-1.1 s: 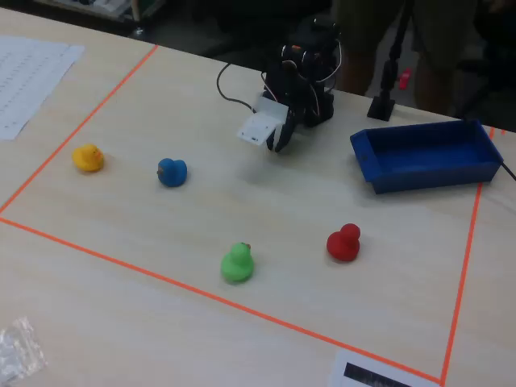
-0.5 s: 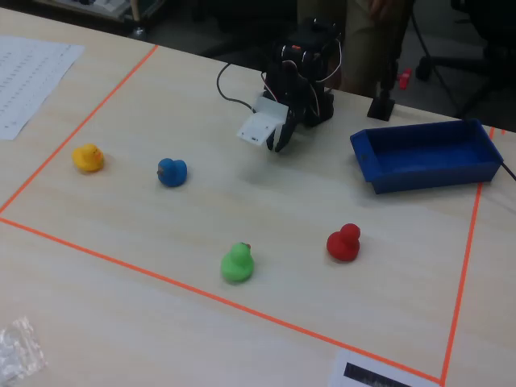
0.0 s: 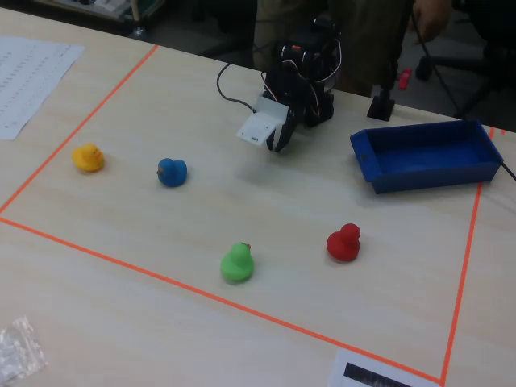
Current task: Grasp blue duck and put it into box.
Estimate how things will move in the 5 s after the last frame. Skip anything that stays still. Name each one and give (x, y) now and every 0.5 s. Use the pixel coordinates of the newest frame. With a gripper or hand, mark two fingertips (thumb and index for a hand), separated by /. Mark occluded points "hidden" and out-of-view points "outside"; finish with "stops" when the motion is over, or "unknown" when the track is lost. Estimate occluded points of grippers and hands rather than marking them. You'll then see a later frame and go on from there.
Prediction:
blue rubber duck: (172, 173) (172, 173) (172, 173) (172, 173) (172, 173) (172, 173) (171, 170) (193, 155) (298, 145) hidden hidden
black robot gripper: (270, 149)/(277, 152) (269, 149)/(276, 153) (247, 147)/(256, 153) (195, 140)/(208, 153) (152, 137)/(167, 155) (146, 148)/(162, 166) (156, 164)/(172, 181) (178, 160)/(182, 167) (313, 155)/(318, 161) (395, 139)/(404, 146) (386, 142)/(401, 148)
human hand on the right: (412, 29)/(418, 42) (335, 19)/(343, 28) (289, 14)/(298, 19) outside outside outside outside outside outside outside outside

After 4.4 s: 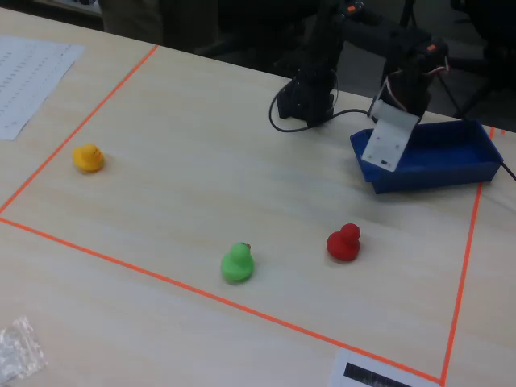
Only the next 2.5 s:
black robot gripper: (397, 139)/(405, 145) (388, 141)/(401, 147) (379, 144)/(398, 150) (357, 147)/(377, 153) (277, 155)/(285, 157) (270, 152)/(277, 155)
human hand on the left: outside outside outside (126, 29)/(115, 33) (190, 27)/(182, 34) (244, 22)/(236, 26)
human hand on the right: outside outside outside outside (370, 29)/(375, 38) (424, 56)/(430, 67)

